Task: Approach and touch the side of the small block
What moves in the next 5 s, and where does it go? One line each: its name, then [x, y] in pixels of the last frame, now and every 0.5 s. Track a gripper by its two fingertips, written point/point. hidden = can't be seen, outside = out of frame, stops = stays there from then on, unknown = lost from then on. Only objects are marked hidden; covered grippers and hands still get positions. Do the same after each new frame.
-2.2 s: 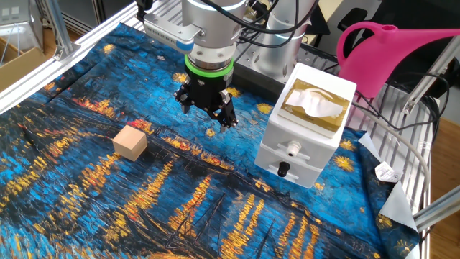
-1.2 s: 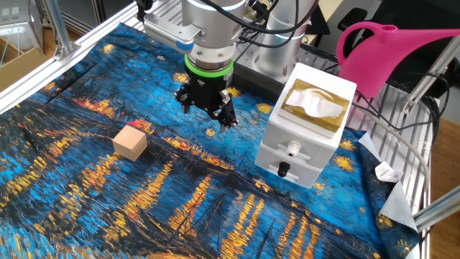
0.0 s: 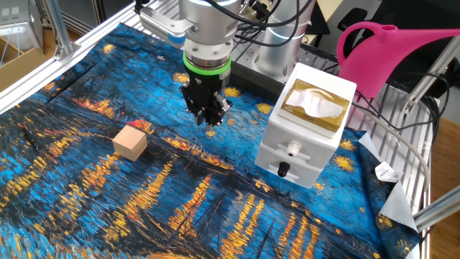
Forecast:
gripper: [213, 129]/[197, 119] [208, 128]/[202, 124] [208, 128]/[202, 124] [208, 129]/[202, 125] [208, 130]/[202, 126] [208, 131]/[203, 127] [205, 132]/[205, 132] [195, 133]/[195, 133] [182, 135]/[182, 135] [173, 140]/[173, 140] [163, 144]/[163, 144]

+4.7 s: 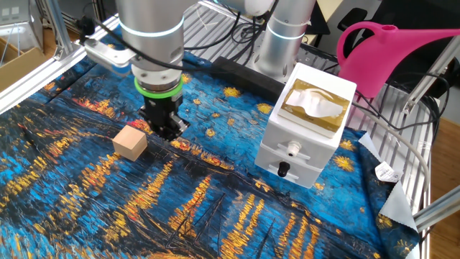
gripper: [166, 143]/[166, 143] [159, 147]/[159, 147] [158, 148]/[158, 148] [159, 151]/[159, 151] [158, 154]/[158, 154] [153, 154]/[153, 154] [147, 149]/[147, 149] stops

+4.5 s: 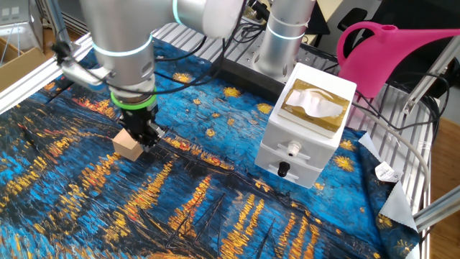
gripper: [147, 149]/[147, 149] [148, 148]/[148, 148] [147, 149]/[147, 149] [147, 152]/[147, 152] [145, 153]/[145, 153] [144, 152]/[144, 152] [140, 155]/[140, 155] [138, 155]/[138, 155] [134, 155]/[134, 155] [143, 151]/[143, 151] [153, 147]/[153, 147]

